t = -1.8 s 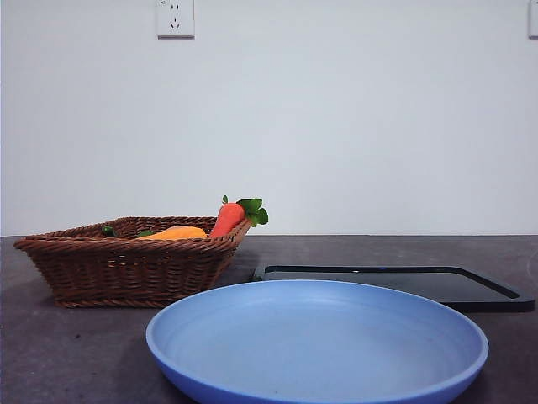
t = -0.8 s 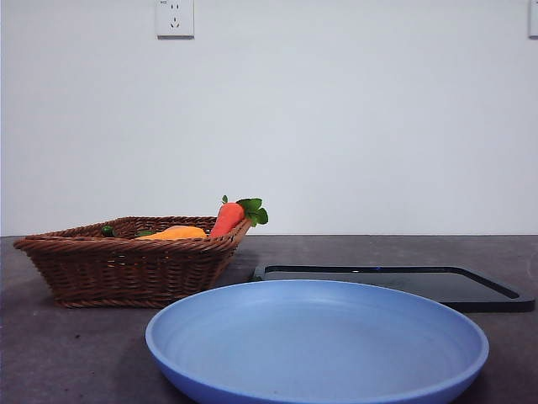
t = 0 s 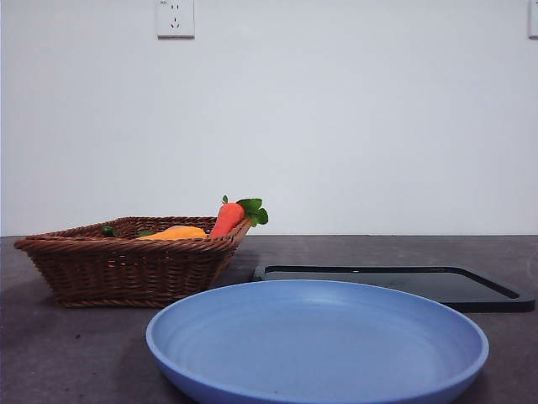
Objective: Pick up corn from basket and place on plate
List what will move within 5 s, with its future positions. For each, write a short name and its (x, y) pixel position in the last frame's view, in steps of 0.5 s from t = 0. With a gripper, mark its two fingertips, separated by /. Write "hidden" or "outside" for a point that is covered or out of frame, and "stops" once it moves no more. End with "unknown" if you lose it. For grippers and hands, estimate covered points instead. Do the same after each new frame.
blue plate: (317, 348) (317, 348) (317, 348) (317, 348) (317, 348) (317, 348) (317, 348) (317, 343) (345, 289) (377, 197) (404, 129)
left gripper: outside outside outside outside outside outside outside outside outside (22, 77)/(76, 20) (81, 119)/(135, 88)
right gripper: outside outside outside (523, 82)/(536, 109) (438, 190)/(480, 220) (404, 279)/(448, 299) (410, 319)/(445, 320) (417, 316)/(427, 315) (436, 245)/(447, 244) (470, 163)/(480, 163) (498, 107)/(508, 107)

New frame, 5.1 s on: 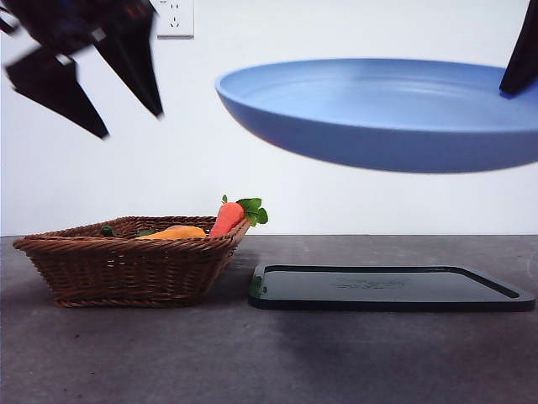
blue plate: (411, 114) (414, 100) (415, 100) (417, 101) (418, 104) (415, 102) (386, 156) (329, 208) (313, 187) stops
orange corn cob: (166, 244) (166, 244) (166, 244) (166, 246) (164, 246) (163, 220) (180, 132) (211, 63) (270, 146) (287, 169) (301, 165)
left gripper: (105, 136)/(160, 115) (136, 204)/(186, 201) (147, 236)/(196, 236) (149, 252)/(196, 251) (156, 254)/(186, 256) (161, 225)/(193, 229) (177, 138)/(215, 136) (219, 90)/(252, 60) (272, 159)/(314, 145) (281, 173)/(326, 163) (281, 139)/(326, 121)
right gripper: (505, 94)/(515, 95) (509, 83)/(519, 85) (509, 83)/(519, 84) (509, 83)/(519, 85) (509, 85)/(519, 86) (507, 82)/(517, 84) (478, 132)/(488, 133) (423, 192)/(431, 192) (405, 185)/(413, 187) stops

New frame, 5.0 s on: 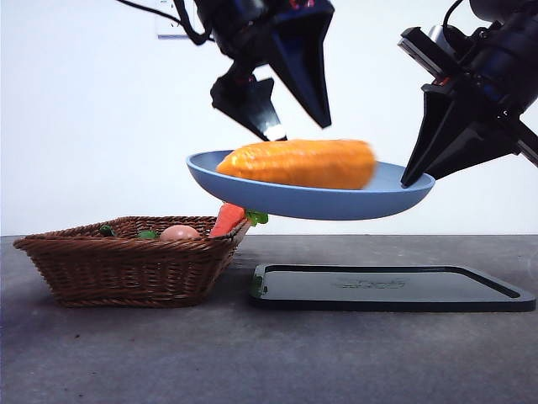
blue plate: (310, 185) (316, 189) (347, 217) (354, 259) (354, 270) stops
orange corn cob: (299, 165) (339, 174) (363, 208) (370, 251) (370, 259) stops
left gripper: (282, 143)/(326, 126) (279, 55)/(318, 13) (273, 20)/(312, 2) (272, 13)/(311, 0) (272, 13)/(311, 0) outside outside outside outside outside outside
right gripper: (404, 185)/(412, 187) (415, 187)/(422, 189) (428, 214)/(435, 215) (431, 255)/(438, 257) (444, 233)/(469, 246) outside outside outside outside outside outside

